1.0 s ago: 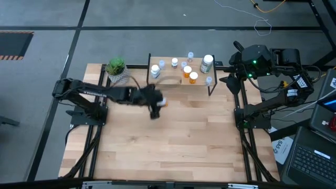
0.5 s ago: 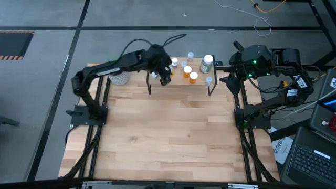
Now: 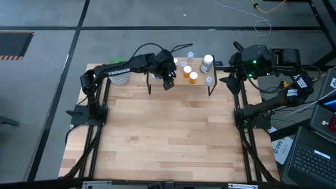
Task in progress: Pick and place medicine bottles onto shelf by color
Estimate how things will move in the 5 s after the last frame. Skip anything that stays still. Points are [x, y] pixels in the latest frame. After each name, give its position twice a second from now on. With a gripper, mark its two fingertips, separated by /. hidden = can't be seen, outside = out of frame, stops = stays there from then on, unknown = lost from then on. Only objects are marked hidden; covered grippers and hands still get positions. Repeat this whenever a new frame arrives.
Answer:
robot's left gripper: [171, 74]/[173, 80] [170, 70]/[173, 78] [176, 63]/[180, 73] [153, 74]/[156, 86] [133, 89]/[136, 99] [137, 100]/[138, 109] [137, 103]/[138, 113] stops
robot's right gripper: [220, 80]/[224, 72] [220, 80]/[224, 72] [220, 80]/[224, 72] [219, 81]/[223, 73] [215, 97]/[216, 90] [203, 112]/[202, 105] [204, 113]/[202, 106] [204, 114]/[202, 106] [204, 114]/[202, 106] [206, 113]/[205, 104] [211, 112]/[210, 104]

